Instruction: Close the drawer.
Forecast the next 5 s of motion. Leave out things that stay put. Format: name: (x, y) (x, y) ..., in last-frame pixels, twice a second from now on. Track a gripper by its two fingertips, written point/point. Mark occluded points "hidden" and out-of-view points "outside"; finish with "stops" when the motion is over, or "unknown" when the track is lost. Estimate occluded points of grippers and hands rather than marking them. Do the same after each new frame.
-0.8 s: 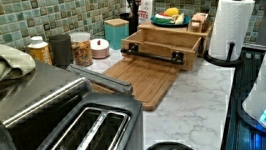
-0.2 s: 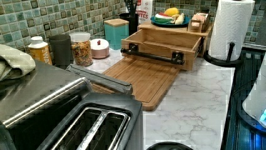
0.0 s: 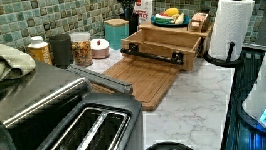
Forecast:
wooden drawer with black handle: (162, 49) (162, 49) (162, 49) (162, 49) (162, 49) (163, 48) (165, 46) (168, 43) (170, 40) (173, 38) (173, 37)
black robot gripper: (128, 20)/(130, 20) (138, 38)/(141, 38) (138, 50)/(141, 50) (140, 59)/(143, 59) (143, 63)/(146, 63) (145, 61)/(147, 60) (148, 59)/(151, 58) (152, 55)/(155, 55) (156, 51)/(158, 51) (160, 47)/(162, 47) (160, 46)/(163, 46)

